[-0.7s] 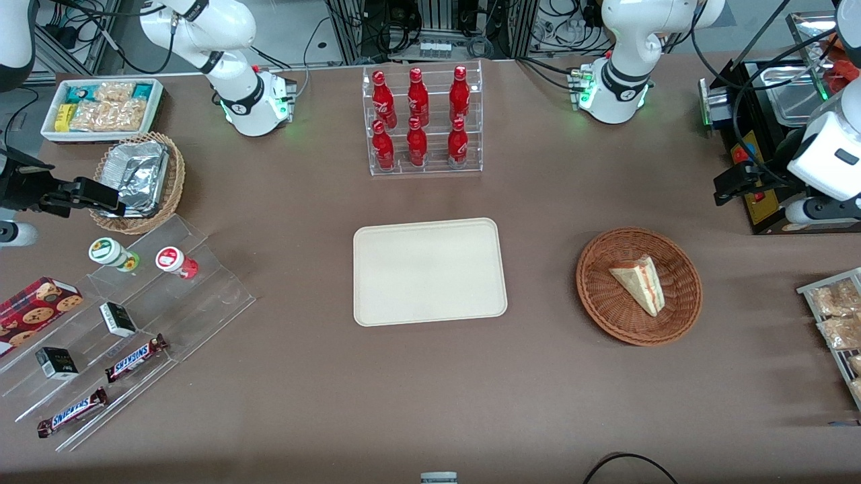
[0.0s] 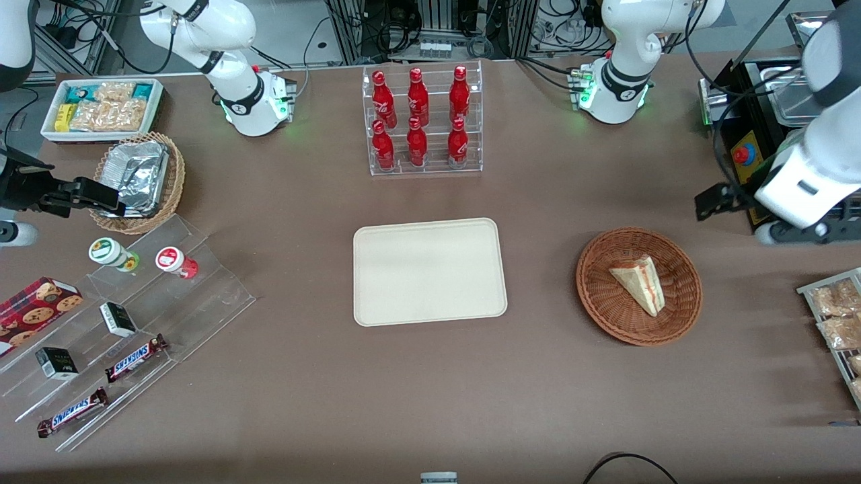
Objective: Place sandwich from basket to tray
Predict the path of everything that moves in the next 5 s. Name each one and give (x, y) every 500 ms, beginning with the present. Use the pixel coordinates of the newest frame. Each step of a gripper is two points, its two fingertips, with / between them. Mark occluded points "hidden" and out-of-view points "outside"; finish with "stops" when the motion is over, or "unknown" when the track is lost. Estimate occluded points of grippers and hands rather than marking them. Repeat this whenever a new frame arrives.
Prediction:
triangular sandwich: (642, 284) (642, 284) (642, 284) (642, 284) (642, 285) (642, 286) (639, 278) (557, 280) (481, 278) (442, 275) (432, 269)
gripper: (701, 215)/(754, 212) (666, 256)/(712, 251) (649, 273)/(684, 259) (634, 278)/(666, 262) (625, 282)/(656, 267) (632, 281)/(646, 275) (638, 269)/(645, 266) (550, 258)/(557, 257) (473, 260)/(479, 260) (435, 260)/(441, 260) (431, 254)/(437, 254)

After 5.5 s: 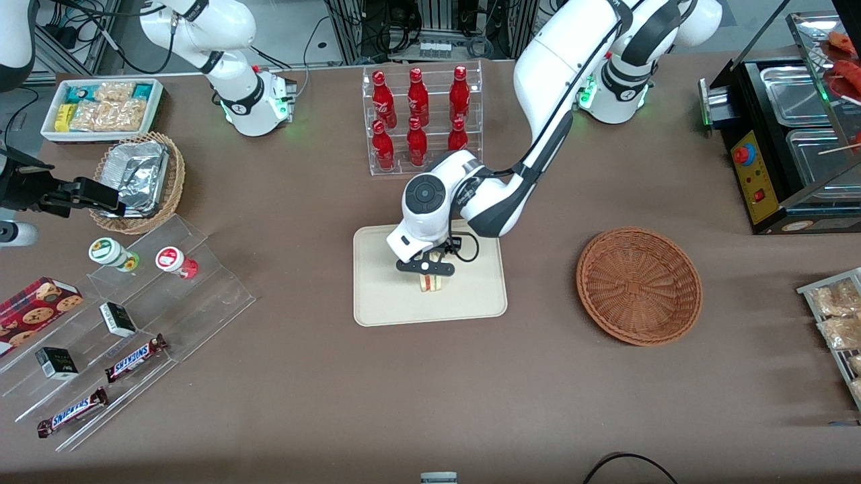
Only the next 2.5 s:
gripper: (421, 252)/(442, 254) (420, 250)/(459, 251) (498, 244)/(545, 240) (610, 237)/(661, 236) (684, 225)/(738, 224) (688, 205)/(741, 203)

